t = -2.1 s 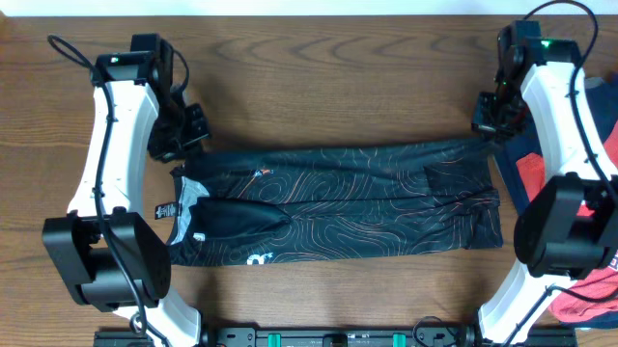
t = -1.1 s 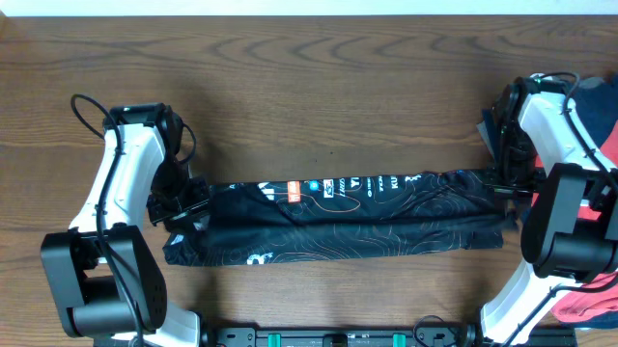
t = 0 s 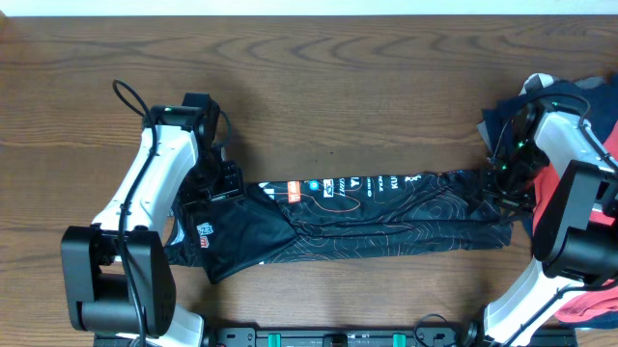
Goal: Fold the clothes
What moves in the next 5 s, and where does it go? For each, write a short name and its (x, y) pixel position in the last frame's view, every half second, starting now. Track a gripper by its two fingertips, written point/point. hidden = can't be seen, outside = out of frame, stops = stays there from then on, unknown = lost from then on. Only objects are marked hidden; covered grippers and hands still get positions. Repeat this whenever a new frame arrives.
robot's left gripper: (210, 212)/(240, 204) (210, 212)/(240, 204) (209, 212)/(239, 203) (225, 192)/(255, 184) (250, 194)/(275, 188) (258, 194)/(265, 193) (260, 172)/(261, 172) (278, 152)/(279, 152) (306, 193)/(307, 193) (327, 219)/(329, 219) (307, 212)/(328, 217)
robot's right gripper: (471, 213)/(500, 222) (472, 217)/(506, 227) (486, 220)/(486, 220) stops

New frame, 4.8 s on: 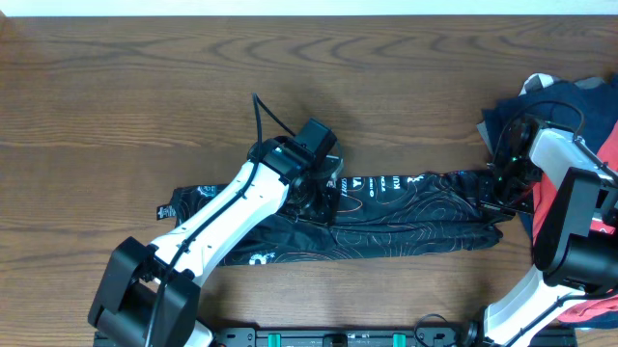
black printed jersey: (336, 219) (336, 219) (326, 220) (309, 220) (293, 221) (287, 222) stops
robot's left gripper: (316, 218)/(334, 222) (288, 202)/(309, 204) (162, 193)/(189, 177) (150, 200)/(176, 181) stops
robot's right gripper: (486, 220)/(486, 220) (486, 220)/(486, 220) (473, 218)/(473, 218) (432, 197)/(432, 197) (369, 202)/(369, 202) (340, 213)/(341, 213) (348, 211)/(356, 209) (360, 200)/(366, 199) (310, 184)/(316, 183) (337, 192)/(345, 191) (333, 217)/(340, 214)

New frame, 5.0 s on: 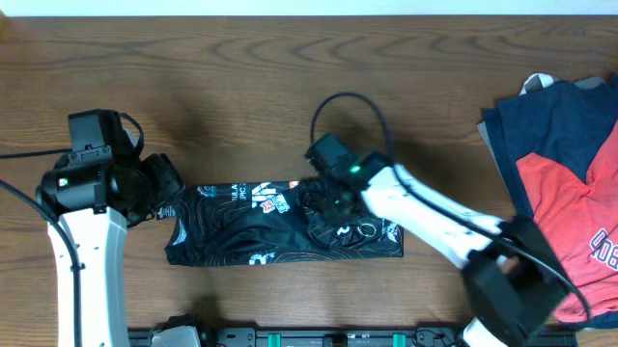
black printed jersey: (287, 221) (287, 221) (287, 221) (287, 221) (289, 221) (321, 214) (351, 207) (351, 207) (334, 207) (316, 207) (283, 205)
robot's left gripper: (152, 200)/(178, 181) (152, 200)/(178, 181) (152, 200)/(179, 181) (152, 200)/(179, 180) (152, 200)/(179, 180) (151, 202)/(181, 180) (179, 206)/(219, 188) (218, 213)/(257, 204) (234, 211)/(270, 206) (258, 224)/(259, 224) (188, 194)/(189, 194)
robot's right gripper: (333, 217)/(340, 214) (283, 243)/(289, 238) (361, 215)/(383, 211) (382, 221)/(404, 220) (386, 225)/(386, 225) (435, 219)/(435, 219) (430, 187)/(477, 198) (431, 179)/(481, 191) (435, 177)/(485, 191) (435, 179)/(486, 193) (444, 178)/(495, 193)

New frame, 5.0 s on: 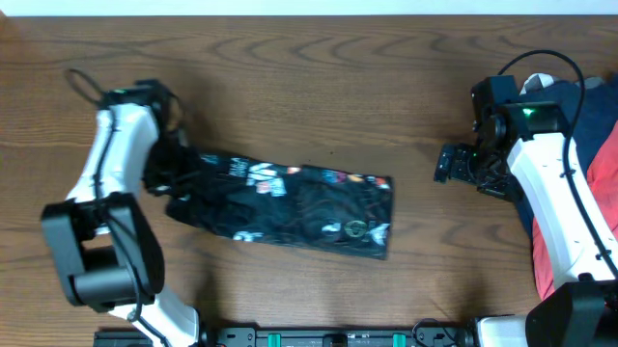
black printed jersey: (283, 205) (285, 208) (307, 210) (317, 211) (317, 211) (317, 211) (317, 211) (317, 211) (317, 211) (323, 207) (330, 203)
robot's left gripper: (188, 194)/(189, 194) (258, 186)/(259, 185) (337, 202)/(338, 202) (323, 180)/(343, 180) (265, 148)/(288, 144) (265, 157)/(288, 153) (265, 159)/(288, 155) (265, 151)/(294, 149) (265, 182)/(291, 181) (255, 215)/(277, 214) (252, 210)/(275, 207)
robot's right gripper: (444, 178)/(495, 193) (447, 178)/(498, 194) (447, 179)/(498, 194) (434, 179)/(484, 190) (353, 195)/(385, 184) (347, 197)/(365, 192) (378, 178)/(389, 178) (380, 207)/(396, 209) (339, 233)/(353, 230) (349, 231)/(362, 228) (362, 180)/(384, 177)

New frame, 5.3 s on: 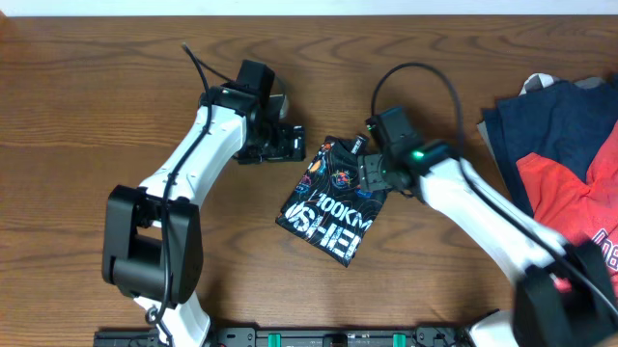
black printed jersey: (334, 200) (334, 200) (321, 185) (241, 158) (124, 136) stops
robot's left gripper: (266, 157)/(304, 154) (292, 157)/(325, 160) (330, 171)/(331, 172) (195, 131)/(196, 130) (74, 171)/(86, 131) (148, 116)/(177, 86) (214, 212)/(262, 205) (206, 186)/(260, 185) (160, 237)/(215, 238) (160, 262)/(215, 261) (160, 262)/(215, 261)
robot's right gripper: (364, 172)/(398, 167) (383, 170)/(425, 165) (387, 173)/(429, 167) (390, 180)/(432, 174) (388, 178)/(434, 173) (409, 152)/(457, 158) (402, 202)/(447, 212) (435, 186)/(488, 191) (492, 235)/(552, 242) (488, 256)/(547, 265) (476, 221)/(539, 220)

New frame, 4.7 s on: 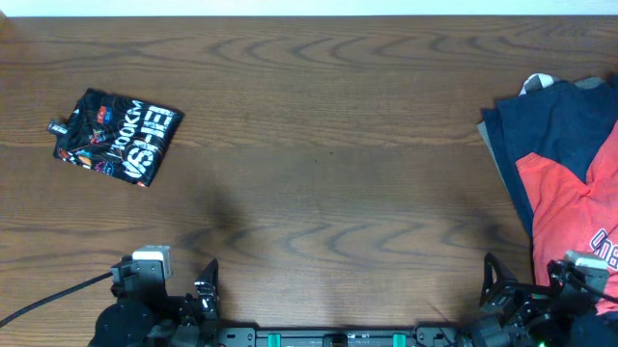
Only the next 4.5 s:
robot's left gripper: (160, 262)/(215, 261) (160, 262)/(215, 261) (160, 262)/(215, 261) (160, 262)/(215, 261) (145, 267)/(199, 256) (137, 244)/(189, 226) (155, 201)/(201, 188) stops
robot's right gripper: (489, 254)/(548, 263) (461, 200)/(522, 194) (440, 198)/(494, 189) stops

